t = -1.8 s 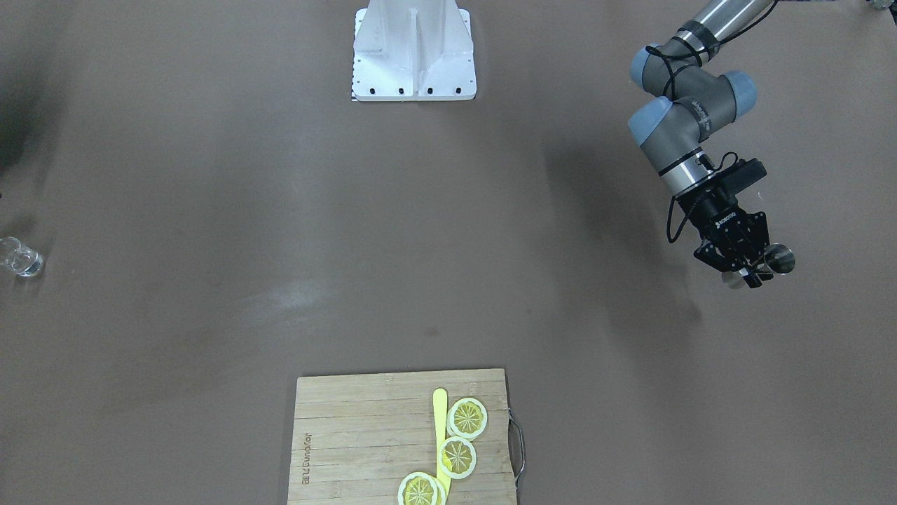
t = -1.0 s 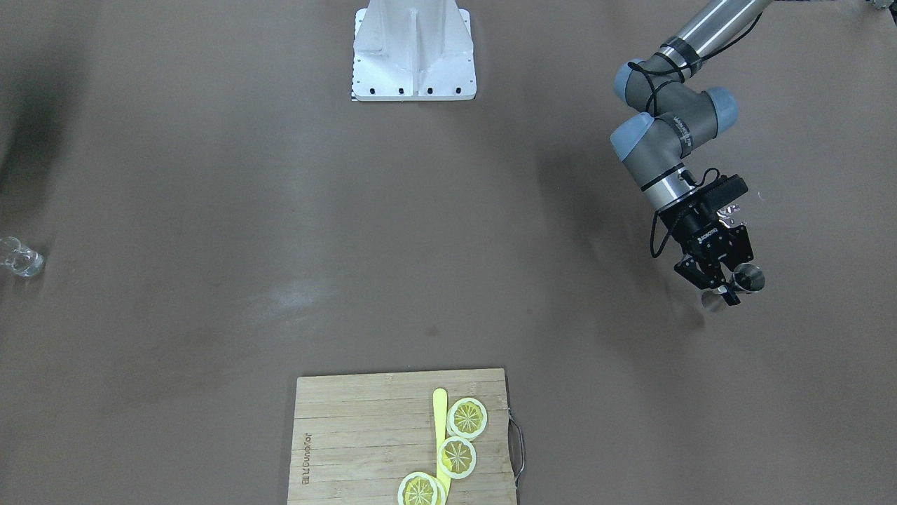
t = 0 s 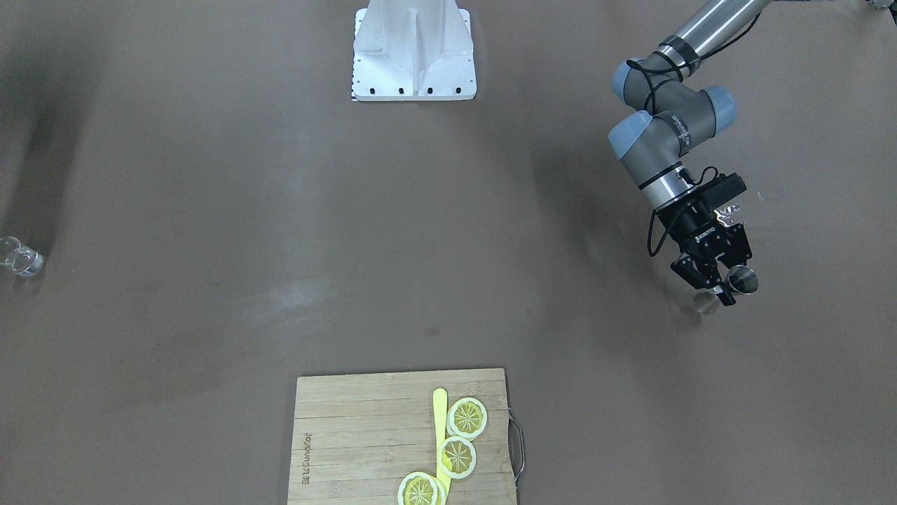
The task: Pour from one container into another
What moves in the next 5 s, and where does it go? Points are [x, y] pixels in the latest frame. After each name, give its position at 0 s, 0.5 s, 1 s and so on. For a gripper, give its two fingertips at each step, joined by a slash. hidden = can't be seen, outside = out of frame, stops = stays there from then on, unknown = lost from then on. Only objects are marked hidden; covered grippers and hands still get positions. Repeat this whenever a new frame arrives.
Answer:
robot's left gripper: [751, 292]/[733, 304] [753, 290]/[731, 305] [754, 287]/[728, 305] [757, 275]/[718, 301] [765, 258]/[724, 283] [757, 232]/[712, 257] [718, 214]/[671, 234] [682, 212]/[630, 224] [646, 210]/[592, 211] [628, 212]/[575, 203] [640, 223]/[589, 206]

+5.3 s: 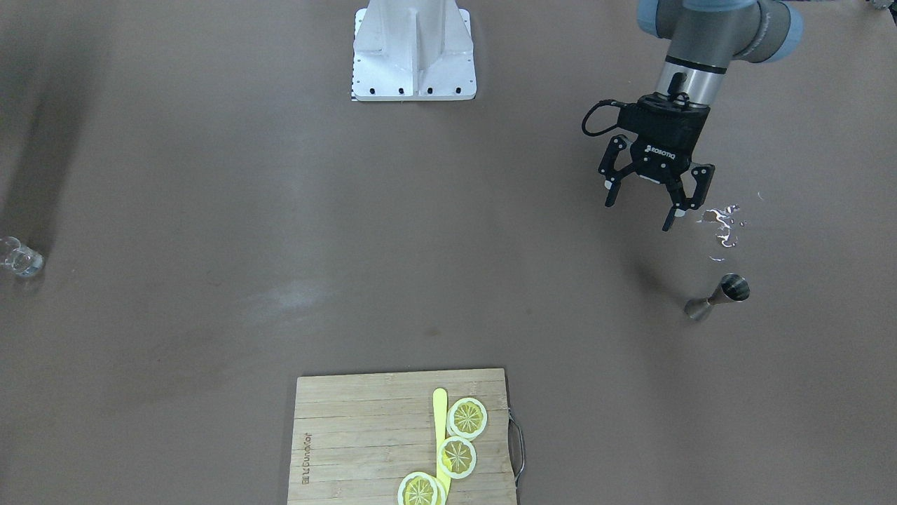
robot's left gripper: [664, 230]/[612, 208] [734, 237]/[677, 207] [839, 241]/[777, 207] [875, 210]/[820, 178] [895, 181]/[844, 154] outside/[879, 149] outside/[885, 148] outside outside outside outside

